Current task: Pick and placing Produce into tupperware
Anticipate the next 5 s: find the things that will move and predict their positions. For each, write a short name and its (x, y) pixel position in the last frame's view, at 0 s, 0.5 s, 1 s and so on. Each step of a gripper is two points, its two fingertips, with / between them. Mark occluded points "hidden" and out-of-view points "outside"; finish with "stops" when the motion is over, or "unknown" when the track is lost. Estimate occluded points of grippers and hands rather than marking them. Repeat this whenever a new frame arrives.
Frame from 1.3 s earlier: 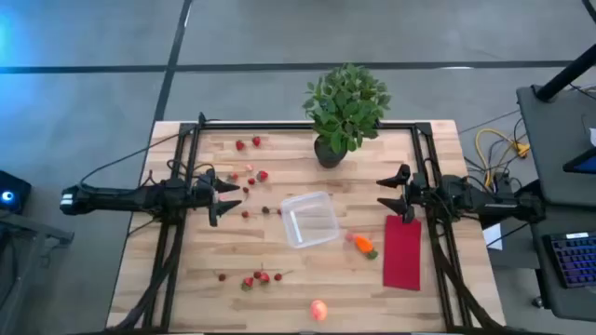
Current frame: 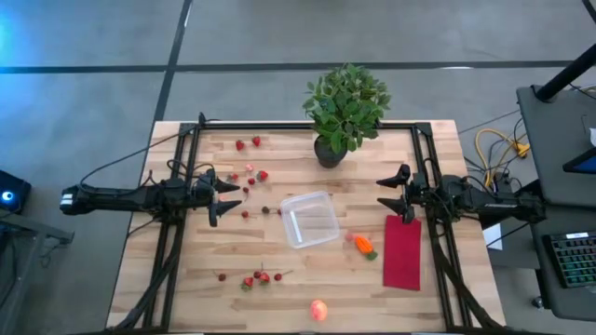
robot's right gripper: (376, 199)/(376, 183) (376, 199)/(376, 183) (376, 199)/(376, 183) (377, 198)/(376, 183) (390, 170)/(385, 165) (402, 163)/(397, 154) (410, 158)/(401, 151) (434, 146)/(419, 141) (387, 150)/(395, 146) (404, 180)/(422, 179) (398, 202)/(416, 203)

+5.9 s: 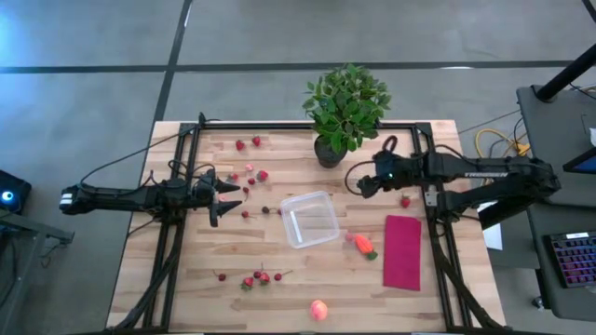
robot's right gripper: (357, 187)/(369, 181) (376, 185)/(386, 174) (391, 194)/(400, 183) (399, 207)/(413, 201) (396, 201)/(410, 202) (392, 204)/(406, 210) (365, 194)/(377, 200) (357, 217)/(366, 212) (387, 212)/(400, 208) (389, 215)/(401, 217) (400, 204)/(410, 213)

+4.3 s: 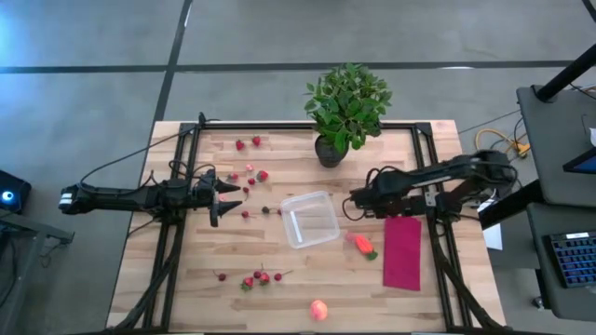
robot's right gripper: (388, 217)/(402, 216) (396, 207)/(407, 215) (400, 198)/(410, 207) (398, 199)/(408, 207) (400, 200)/(410, 208) (404, 202)/(409, 206) (396, 201)/(402, 205) (354, 205)/(361, 205) (339, 214)/(347, 212) (321, 234)/(325, 228) (313, 229)/(317, 224)

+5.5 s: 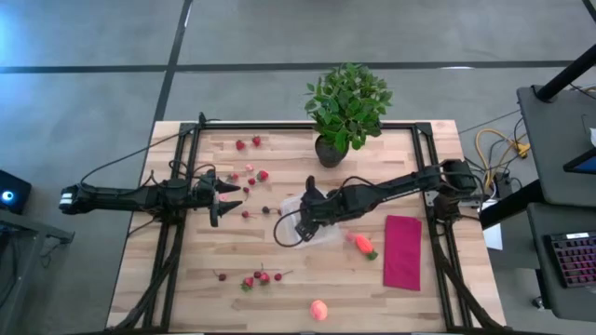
orange toy carrot: (365, 247) (365, 247) hidden hidden (370, 249) (376, 258) hidden hidden hidden hidden hidden
robot's right gripper: (304, 224)/(313, 215) (346, 240)/(354, 229) (353, 249)/(357, 236) (353, 251)/(357, 238) (364, 241)/(374, 234) (370, 248)/(379, 241) (379, 263)/(379, 249) (374, 258)/(373, 245) (364, 256)/(365, 243) stops

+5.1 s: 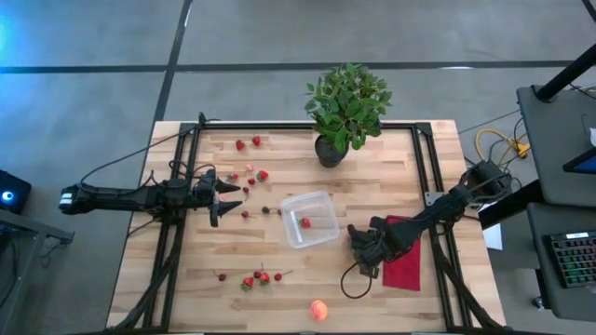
orange toy carrot: hidden (329, 238) (308, 215) hidden (308, 229) stops
robot's right gripper: (363, 254)/(365, 245) (338, 251)/(341, 240) (309, 222)/(314, 213) (315, 231)/(323, 219) (341, 243)/(348, 229) (348, 246)/(359, 237) (359, 251)/(370, 246) (354, 239)/(361, 230) (356, 242)/(360, 229) (357, 241)/(358, 227) (352, 245)/(355, 232)

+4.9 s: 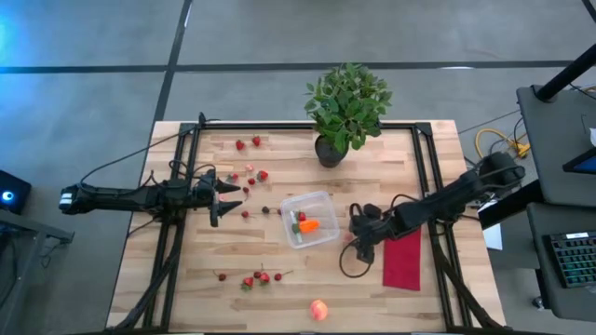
pink raspberry: (349, 236) hidden hidden hidden hidden hidden (318, 220) stops
robot's right gripper: (352, 244)/(355, 231) (347, 244)/(350, 232) (348, 239)/(351, 229) (347, 240)/(348, 234) (334, 218)/(336, 211) (316, 223)/(318, 212) (326, 242)/(328, 231) (325, 277)/(332, 270) (322, 290)/(330, 285) (314, 305)/(330, 299) (304, 308)/(326, 305)

